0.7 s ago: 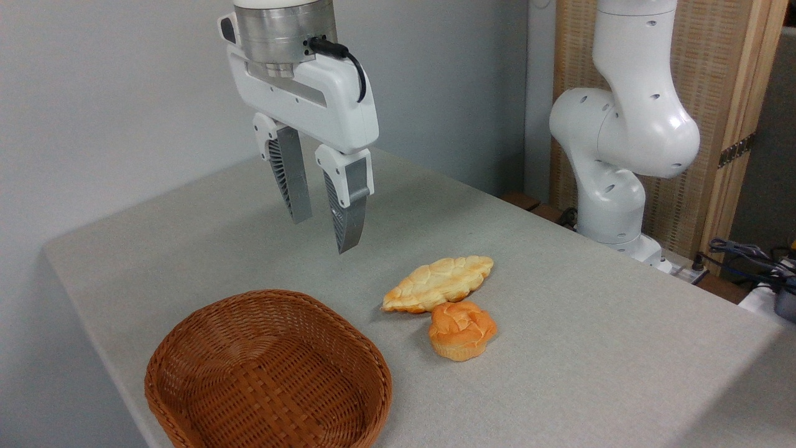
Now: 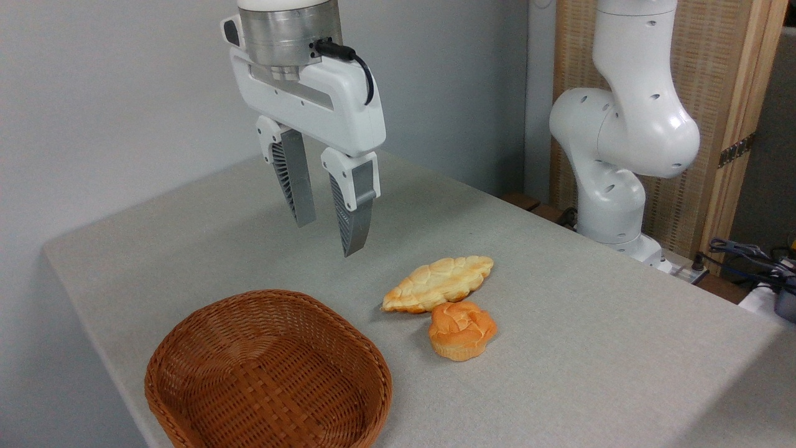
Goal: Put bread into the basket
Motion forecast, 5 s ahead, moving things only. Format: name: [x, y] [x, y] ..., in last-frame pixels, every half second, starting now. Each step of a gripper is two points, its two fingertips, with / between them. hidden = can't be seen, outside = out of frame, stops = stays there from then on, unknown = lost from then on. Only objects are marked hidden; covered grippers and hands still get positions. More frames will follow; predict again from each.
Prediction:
round orange bread roll: [461, 331] [461, 331] [461, 331] [461, 331] [460, 330] [459, 329] [460, 330] [445, 316] [363, 320] [282, 325] [234, 333]
robot gripper: [307, 224]/[354, 254] [372, 250]/[417, 282] [429, 277]/[471, 309] [444, 295]/[483, 329] [448, 304]/[484, 338] [450, 310]/[480, 339] [453, 316]/[475, 335] [439, 297]/[458, 315] [361, 303]/[375, 321] [282, 308]/[292, 326] [245, 297]/[257, 317]

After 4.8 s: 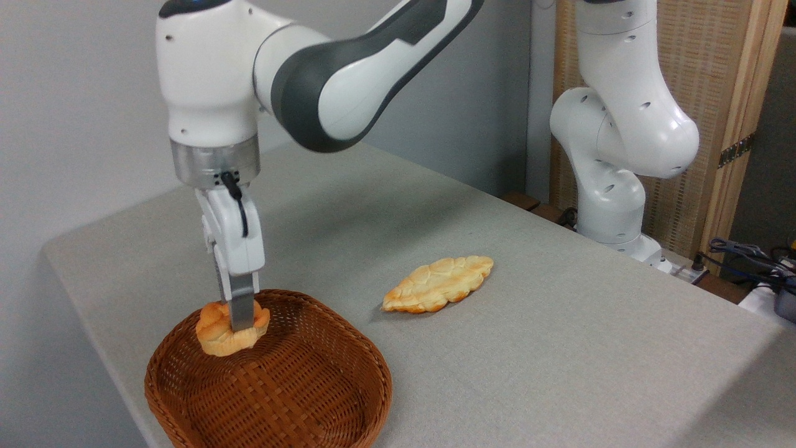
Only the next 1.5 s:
round orange bread roll: [233, 327] [237, 341] [241, 354] [245, 367]
robot gripper: [235, 311]/[243, 330] [259, 276]/[278, 298] [282, 241]/[313, 267] [306, 207]/[348, 235]

